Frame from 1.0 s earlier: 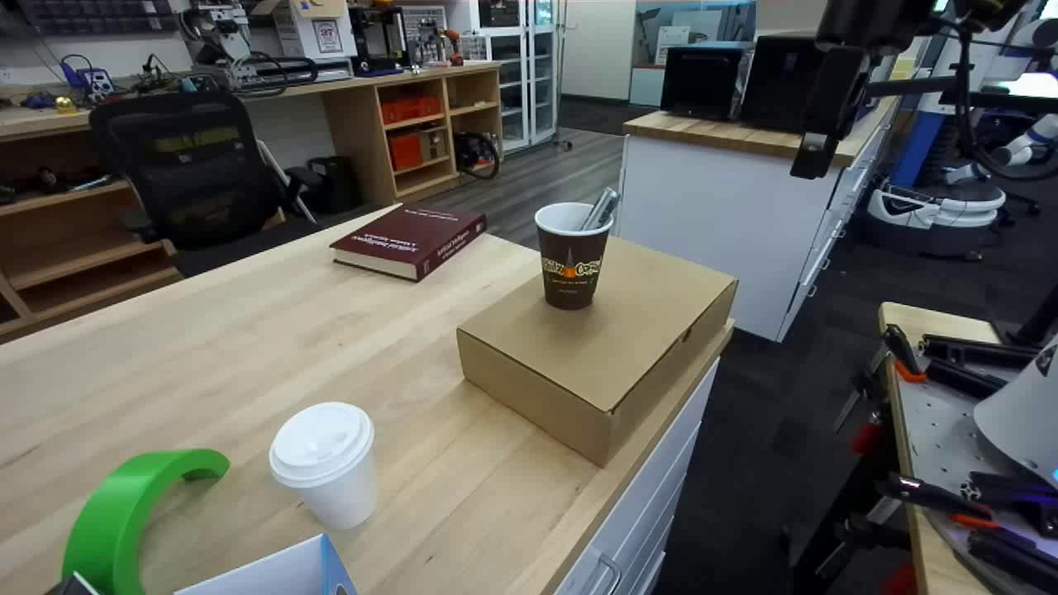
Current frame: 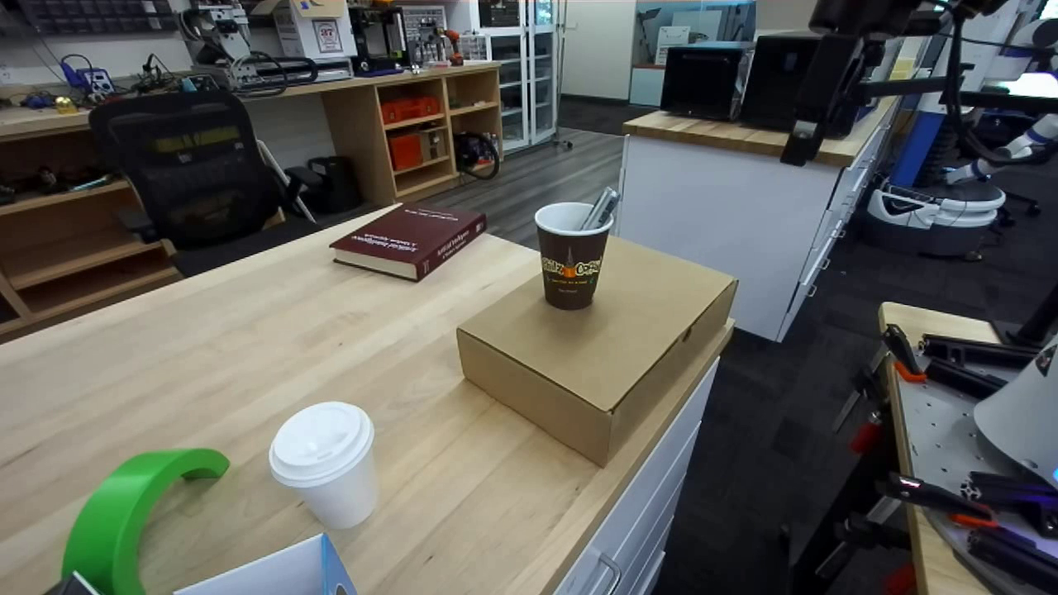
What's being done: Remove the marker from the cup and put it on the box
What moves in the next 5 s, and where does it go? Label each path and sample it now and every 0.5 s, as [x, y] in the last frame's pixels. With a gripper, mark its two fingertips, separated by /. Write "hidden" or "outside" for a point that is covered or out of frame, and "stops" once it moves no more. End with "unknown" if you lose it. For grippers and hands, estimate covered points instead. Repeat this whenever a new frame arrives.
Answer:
grey marker with black cap: [585, 241] [585, 241] [585, 241] [585, 241] [585, 241] [585, 241] [584, 241] [581, 230] [586, 193] [606, 137] [622, 112]
gripper: [801, 158]/[791, 164] [747, 119]/[737, 134] [680, 123]/[675, 143] [641, 139]/[644, 164] [623, 163]/[628, 192] [612, 181]/[616, 209] [610, 197]/[612, 210] [609, 197]/[610, 205] [624, 155]/[627, 163] [652, 90]/[656, 98] [660, 68]/[662, 75]

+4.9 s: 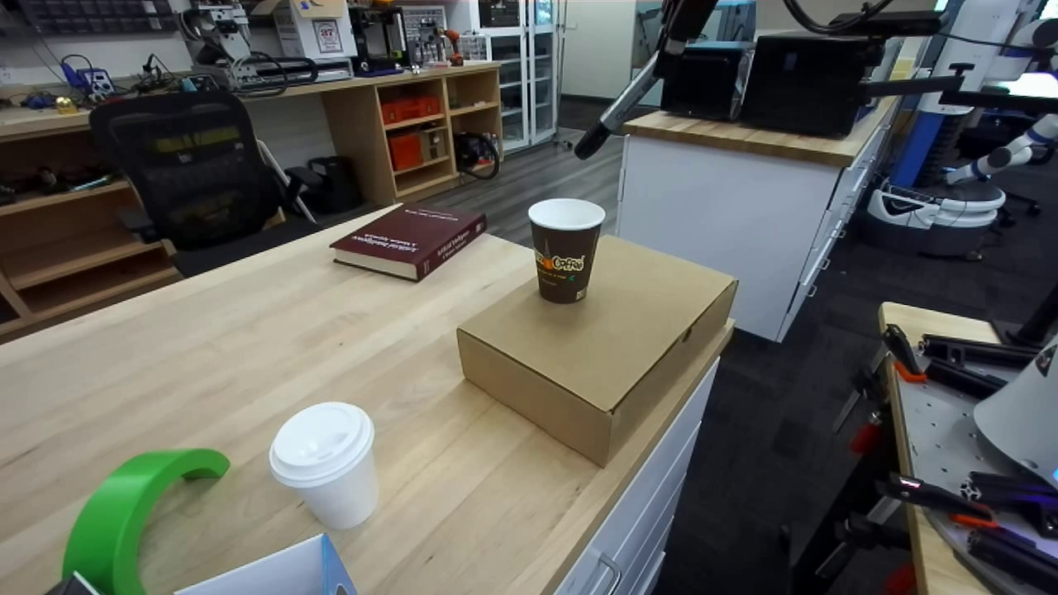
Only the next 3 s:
grey marker with black cap: [620, 106] [633, 153] [641, 197] [646, 230] [652, 253] [658, 276] [660, 281]
gripper: [659, 67]/[661, 74] [668, 108]/[668, 116] [669, 170]/[669, 178] [675, 194]/[675, 203] [697, 246]/[700, 256] [704, 256]/[710, 276] [702, 239]/[714, 278]

